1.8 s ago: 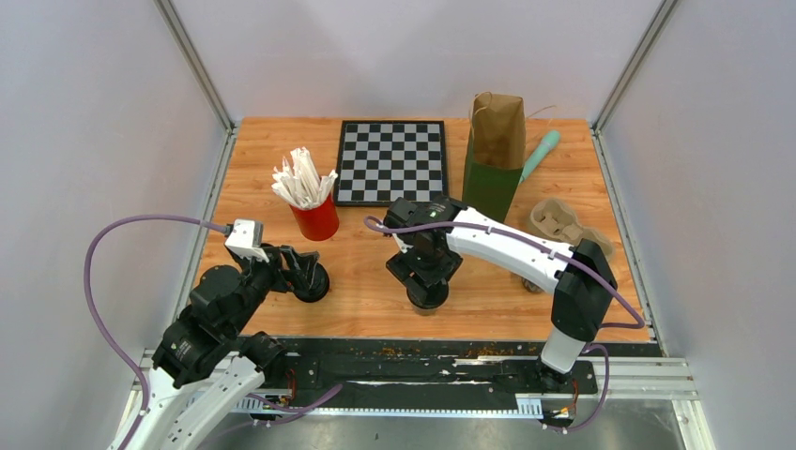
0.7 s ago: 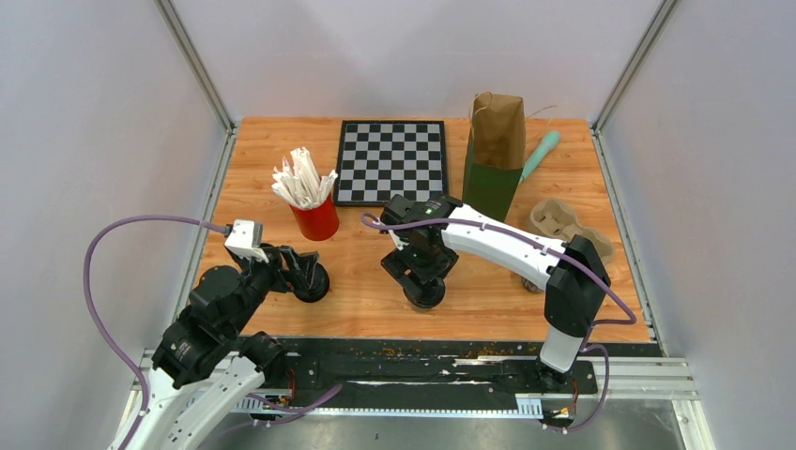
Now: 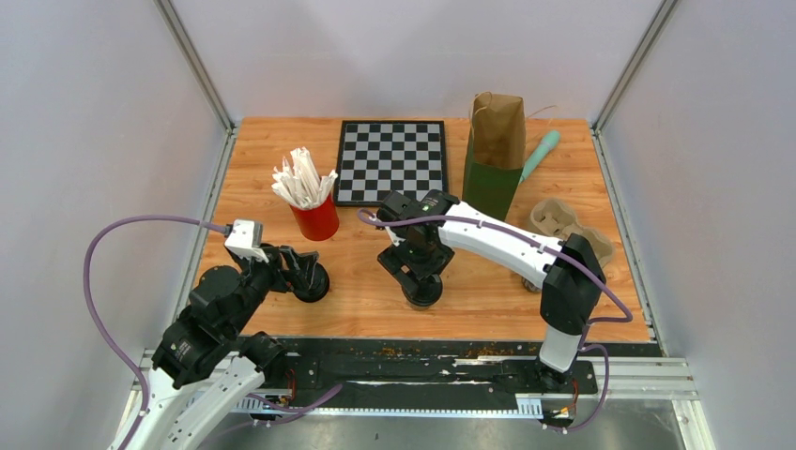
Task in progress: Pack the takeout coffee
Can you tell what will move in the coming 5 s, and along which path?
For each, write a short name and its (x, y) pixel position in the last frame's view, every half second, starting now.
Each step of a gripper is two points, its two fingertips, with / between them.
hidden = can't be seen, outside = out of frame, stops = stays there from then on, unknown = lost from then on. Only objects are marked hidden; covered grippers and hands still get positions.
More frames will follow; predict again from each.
robot's left gripper: (281, 247)/(315, 251) (293, 248)/(327, 255) (341, 254)/(364, 263) (371, 268)/(388, 273) (388, 269)/(401, 273) (395, 271)/(405, 274) (398, 278)/(407, 281) (400, 282)/(409, 283) (401, 281)/(406, 282) (404, 282)/(408, 282) (396, 286)/(406, 285)
robot's right gripper: (412, 294)/(437, 272) (412, 290)/(437, 269) (432, 282)/(443, 276) (420, 282)/(427, 278) stops

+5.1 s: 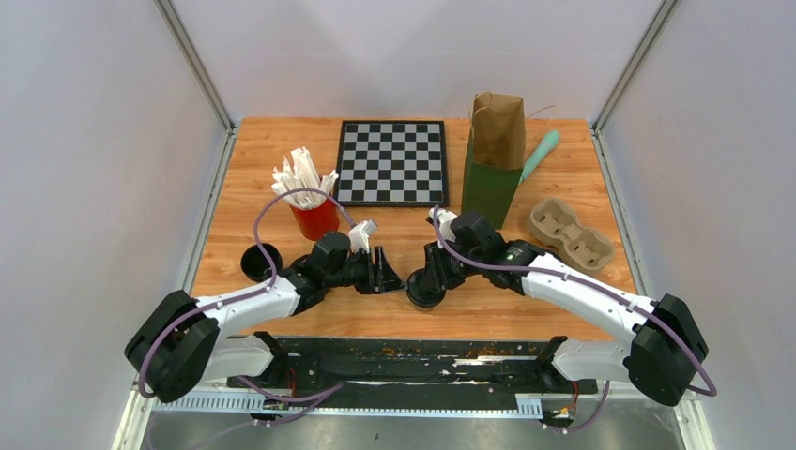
coffee cup with black lid: (425, 291) (427, 295) (441, 290) stops
robot's left gripper: (396, 286)/(406, 285) (396, 288)/(406, 288) (399, 287)/(409, 287) (407, 284)/(418, 284) (414, 286)/(423, 287) (419, 287)/(424, 288) (413, 276)/(424, 278) (356, 222)/(384, 235) (296, 234)/(332, 246) (290, 240)/(327, 252) (286, 239)/(323, 251)
robot's right gripper: (420, 285)/(427, 282) (424, 281)/(433, 276) (433, 284)/(440, 280) (440, 281)/(449, 278) (450, 283)/(457, 281) (448, 281)/(452, 280) (450, 280)/(462, 275) (437, 281)/(466, 267) (423, 288)/(454, 269) (423, 295)/(453, 275) (425, 292)/(451, 274)

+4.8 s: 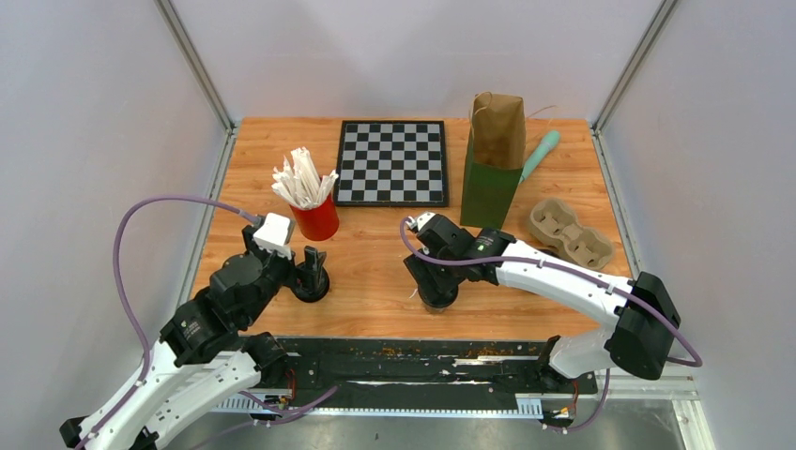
coffee cup with black lid: (437, 292) (453, 283) (486, 265) (498, 261) (505, 258) stops
green paper bag: (494, 158) (494, 158) (494, 158) (494, 158) (494, 158) (494, 158) (494, 158) (494, 158) (494, 158) (493, 154) (466, 189)
robot's right gripper: (425, 292)/(450, 274) (442, 282)/(469, 269) (476, 255)/(507, 251) (487, 249)/(524, 247) (488, 246)/(527, 245) (491, 223)/(530, 223) (501, 160)/(538, 163) (516, 151)/(532, 151) (521, 145)/(530, 145) (518, 136)/(519, 136) (501, 136)/(502, 136)

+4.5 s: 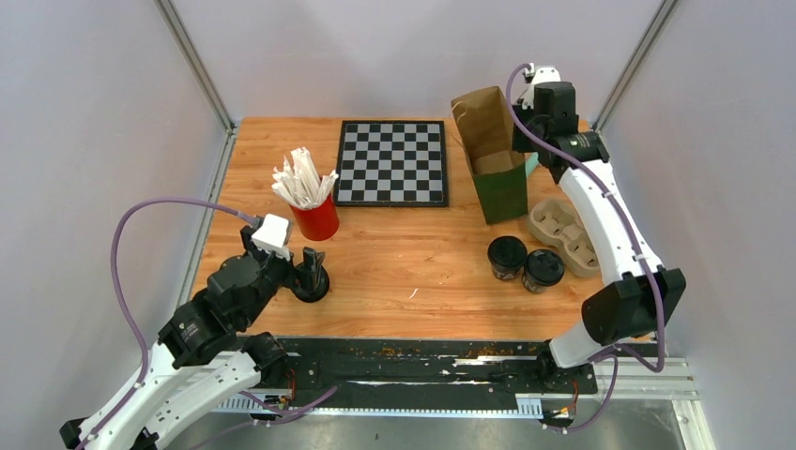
green paper bag: (493, 154) (463, 192) (434, 230) (413, 256) stops
robot's left gripper: (286, 239)/(323, 251) (287, 239)/(324, 251) (281, 230)/(319, 235) (296, 225)/(335, 227) (318, 206)/(351, 209) (342, 203)/(366, 209) (355, 220)/(368, 224) (355, 223)/(367, 227) (351, 222)/(366, 226) stops
robot's right gripper: (518, 135)/(519, 135) (499, 137)/(500, 137) (453, 199)/(454, 198) (437, 225)/(439, 223) (442, 222)/(466, 206) (480, 225)/(512, 220) (502, 241)/(523, 243) (512, 243)/(530, 246) (512, 246)/(528, 249) (507, 248)/(522, 251) (517, 246)/(533, 249)

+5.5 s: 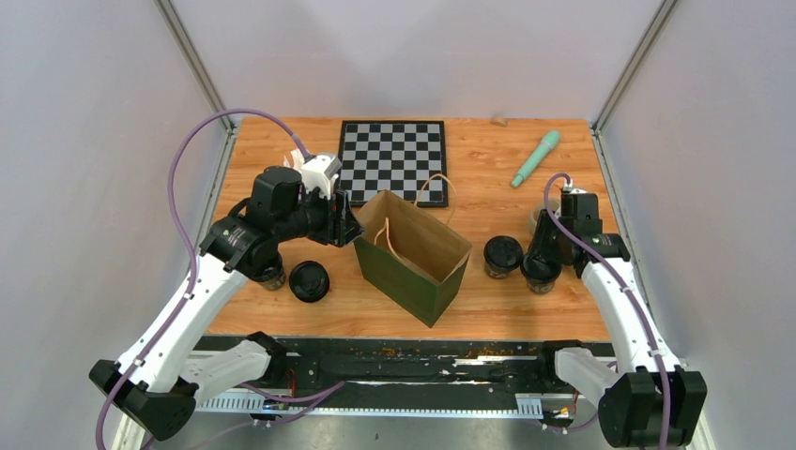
green paper bag: (413, 257) (413, 259) (413, 260) (391, 279) (385, 286) (394, 276) (417, 258) (413, 261) stops
robot's left gripper: (345, 223)/(363, 228) (341, 223)/(362, 229) (329, 221)/(361, 232) (322, 238)/(352, 252) (340, 230)/(367, 244) (353, 214)/(380, 226) (356, 196)/(384, 207) (338, 202)/(369, 215) (342, 209)/(367, 219) (348, 214)/(369, 222) (350, 217)/(371, 226)
robot's right gripper: (531, 248)/(547, 252) (536, 251)/(552, 256) (552, 213)/(578, 224) (570, 218)/(591, 233) (562, 217)/(581, 233) (562, 218)/(579, 233) (560, 220)/(578, 237) (560, 226)/(576, 241) stops

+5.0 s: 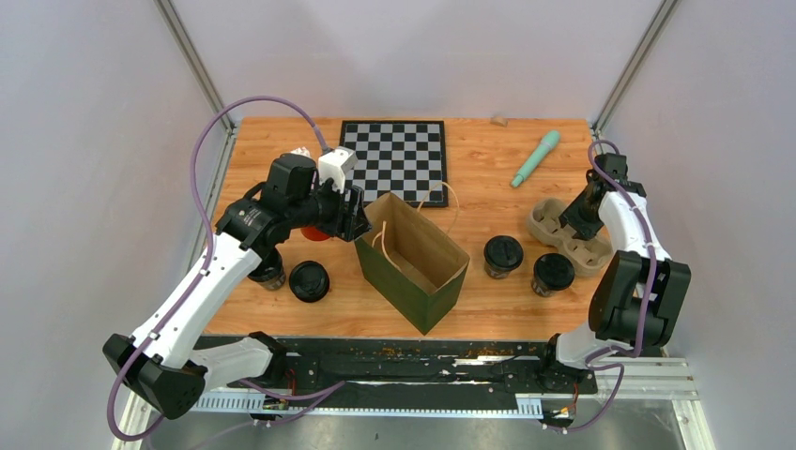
cardboard cup carrier: (571, 235) (571, 235) (571, 235) (571, 235) (571, 235) (571, 235) (571, 235) (572, 232) (573, 213) (573, 185) (547, 159)
robot's left gripper: (350, 218)/(370, 226) (349, 218)/(370, 227) (345, 225)/(367, 235) (344, 225)/(366, 235) (343, 225)/(366, 235) (344, 226)/(366, 236) (344, 226)/(366, 236) (343, 227)/(366, 237) (340, 225)/(364, 235) (329, 211)/(355, 219) (327, 204)/(354, 212)
robot's right gripper: (565, 227)/(575, 235) (570, 213)/(586, 218) (559, 220)/(578, 218) (564, 225)/(582, 217) (564, 231)/(580, 223) (564, 233)/(578, 225) (563, 236)/(575, 229) (567, 231)/(577, 225) (567, 223)/(576, 218) (566, 191)/(577, 186) (543, 160)/(556, 154)

